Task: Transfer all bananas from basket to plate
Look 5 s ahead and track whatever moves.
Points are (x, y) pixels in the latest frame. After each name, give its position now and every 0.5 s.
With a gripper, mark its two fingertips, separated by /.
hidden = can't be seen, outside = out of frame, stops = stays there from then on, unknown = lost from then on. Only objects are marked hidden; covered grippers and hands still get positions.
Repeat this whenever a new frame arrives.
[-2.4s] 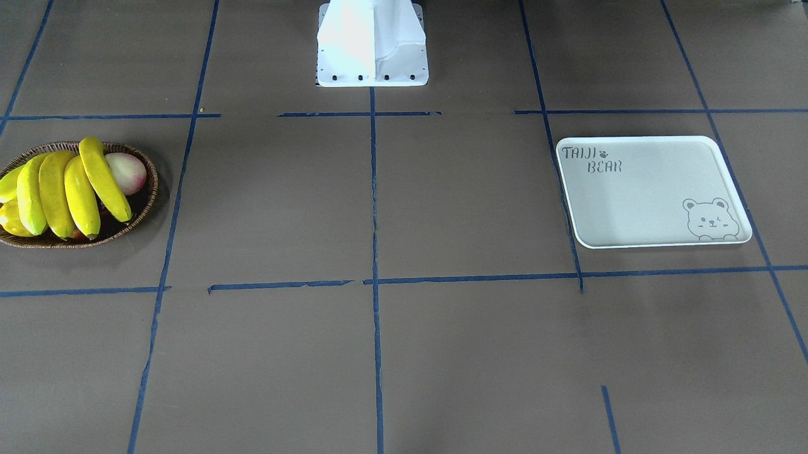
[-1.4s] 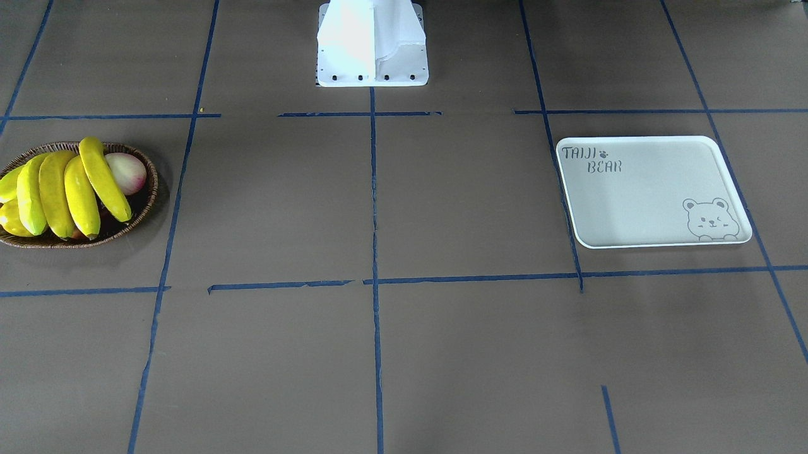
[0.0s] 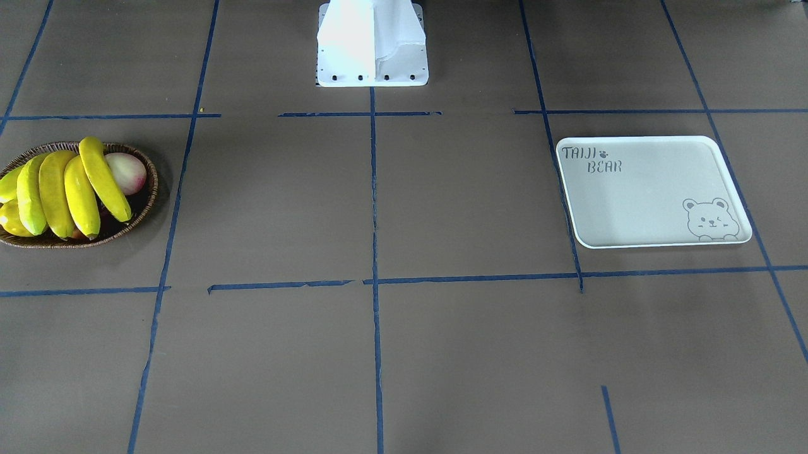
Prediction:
yellow banana: (104, 179) (104, 179) (104, 179) (103, 179) (102, 180) (100, 181) (97, 174) (93, 161) (180, 147) (283, 133) (385, 119)
robot's left gripper: outside outside outside outside outside outside outside outside/(807, 182) (710, 218)/(676, 217) (574, 202)/(547, 204) (453, 155)/(418, 149)
robot's right gripper: outside (31, 150)/outside (93, 148)/(44, 167) (111, 152)/(69, 168) (117, 155)/(81, 169) (107, 160)/(88, 167) (88, 147)/(69, 155) (161, 140)/(144, 148) (312, 132)/(296, 137) (376, 103)/(362, 112) (391, 95)/(377, 104)

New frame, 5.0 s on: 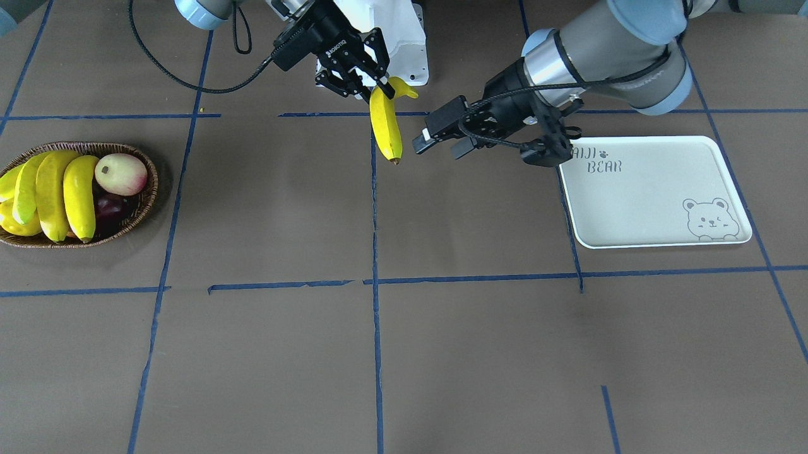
yellow banana: (385, 119) (389, 119) (395, 121) (403, 130) (457, 147) (626, 183) (692, 179) (703, 184) (699, 195) (697, 202) (697, 202)
robot's left gripper: (453, 155)/(418, 149) (406, 142)/(369, 135) (388, 140)/(371, 136) (400, 155)/(388, 153) (493, 204)/(482, 206) (632, 215)/(620, 216) (706, 199)/(693, 200) (708, 199)/(694, 201) (706, 198)/(683, 200) (691, 195)/(652, 196) (661, 190)/(621, 193)
robot's right gripper: (391, 95)/(377, 104) (397, 92)/(383, 102) (396, 93)/(382, 103) (401, 85)/(370, 105) (396, 82)/(357, 107) (356, 103)/(311, 117) (325, 119)/(277, 129) (317, 124)/(268, 133) (305, 128)/(256, 137) (254, 127)/(204, 137) (176, 119)/(124, 129)

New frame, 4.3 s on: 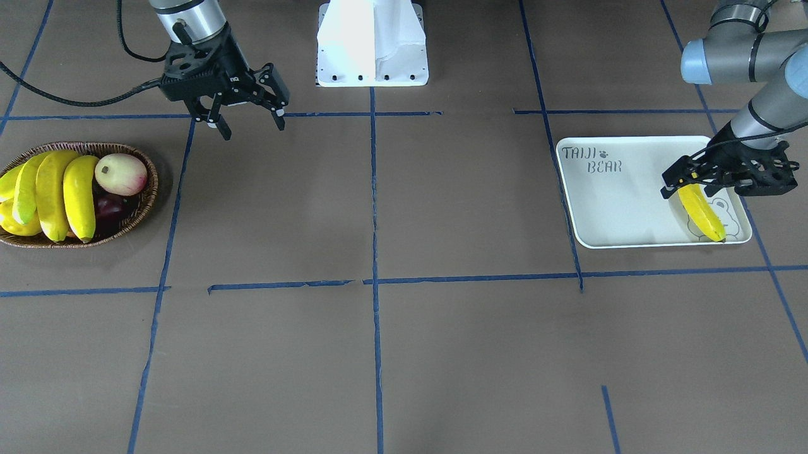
yellow banana: (50, 197) (50, 197) (50, 197) (50, 197) (50, 197) (50, 197) (42, 193) (26, 186) (49, 178) (167, 165) (286, 151)
robot's left gripper: (704, 195)/(664, 196) (672, 192)/(632, 194) (649, 188)/(609, 192) (638, 188)/(597, 191) (633, 190)/(592, 193) (631, 190)/(590, 193) (630, 190)/(589, 193) (629, 189)/(589, 191) (627, 187)/(586, 189) (594, 184)/(554, 186) (531, 168)/(493, 170)
robot's right gripper: (284, 127)/(235, 137) (212, 123)/(161, 132) (124, 125)/(72, 136) (75, 152)/(26, 158) (68, 165)/(31, 168) (65, 170)/(42, 173) (67, 174)/(45, 176) (56, 171)/(36, 174) (32, 148)/(12, 154) (165, 161)/(148, 169) (325, 134)/(309, 143)

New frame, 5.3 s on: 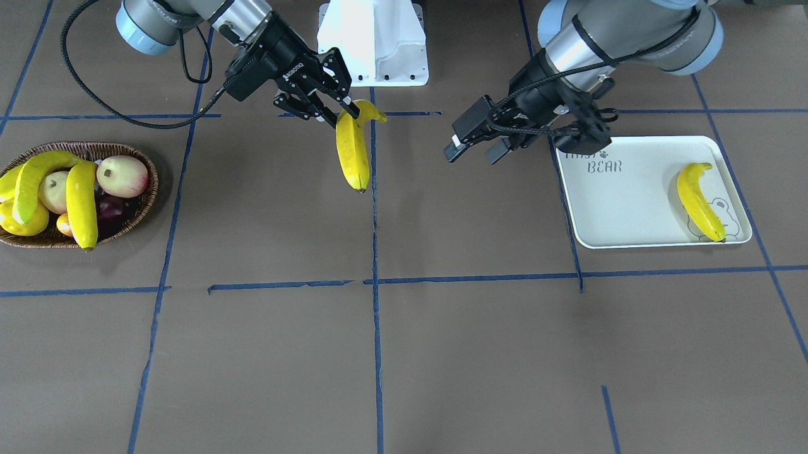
yellow banana: (353, 144) (362, 136) (365, 134) (367, 134) (419, 153) (479, 175) (539, 198) (641, 192) (661, 195) (669, 199) (672, 201)
robot's left gripper: (487, 161)/(449, 159) (416, 167)/(376, 163) (389, 157)/(348, 152) (373, 150)/(343, 146) (371, 157)/(357, 156) (420, 185)/(407, 187) (540, 217)/(528, 220) (642, 213)/(630, 215) (679, 204)/(664, 206) (692, 200)/(656, 207) (674, 206)/(639, 213)
robot's right gripper: (356, 115)/(341, 125) (369, 105)/(353, 116) (370, 103)/(355, 114) (369, 103)/(354, 114) (374, 93)/(343, 116) (371, 88)/(335, 114) (349, 98)/(314, 121) (246, 146)/(202, 162) (142, 166)/(91, 181) (70, 173)/(16, 189) (21, 175)/outside

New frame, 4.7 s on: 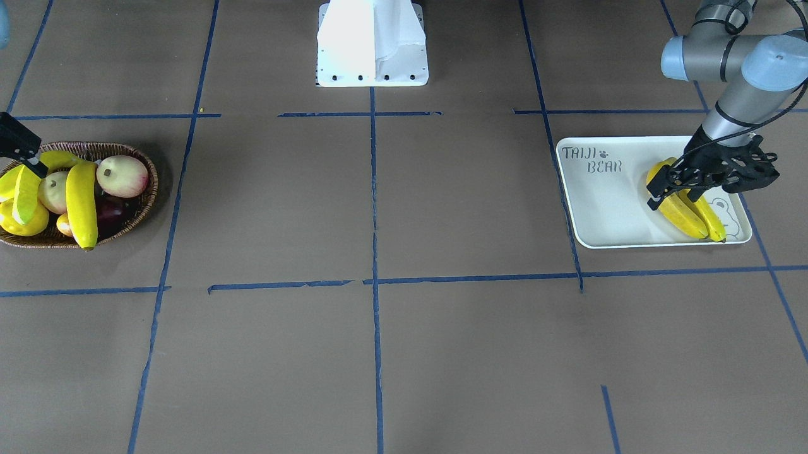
greenish-yellow banana: (32, 180) (32, 180) (32, 180) (32, 180) (32, 180) (23, 171) (12, 158) (2, 139) (98, 174) (187, 173) (268, 154)
robot's left gripper: (686, 202)/(649, 209) (669, 208)/(634, 215) (663, 210)/(628, 218) (657, 211)/(623, 219) (653, 210)/(619, 218) (648, 207)/(614, 214) (647, 207)/(613, 214) (645, 207)/(611, 213) (623, 213)/(589, 219) (559, 201)/(527, 203) (475, 164)/(444, 156)
robot's right gripper: (40, 176)/outside (18, 173)/outside (35, 156)/outside (61, 158)/(24, 158) (65, 160)/(29, 158) (62, 165)/(35, 163) (43, 166)/(27, 166) outside (91, 159)/(74, 168) (288, 155)/(270, 162) (361, 120)/(342, 124)

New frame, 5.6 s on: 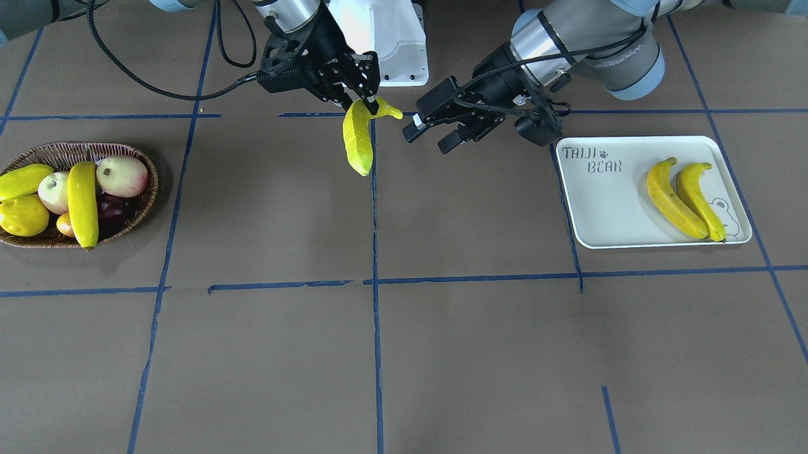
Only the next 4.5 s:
greenish-yellow banana: (360, 132) (363, 132) (368, 134) (374, 139) (405, 146) (498, 158) (591, 171) (645, 182) (646, 192) (648, 201)
robot's left gripper: (418, 148)/(383, 136) (396, 143)/(359, 130) (379, 141)/(344, 129) (368, 146)/(354, 142) (388, 168)/(374, 166) (488, 204)/(475, 205) (619, 199)/(606, 201) (660, 194)/(636, 198) (661, 187)/(622, 192) (644, 185)/(605, 187)
robot's right gripper: (378, 106)/(359, 108) (380, 102)/(361, 105) (380, 101)/(362, 104) (381, 95)/(360, 99) (373, 68)/(327, 80) (312, 73)/(266, 87) (213, 121)/(166, 127) (178, 133)/(129, 138) (135, 138)/(84, 142) (106, 153)/(54, 159)

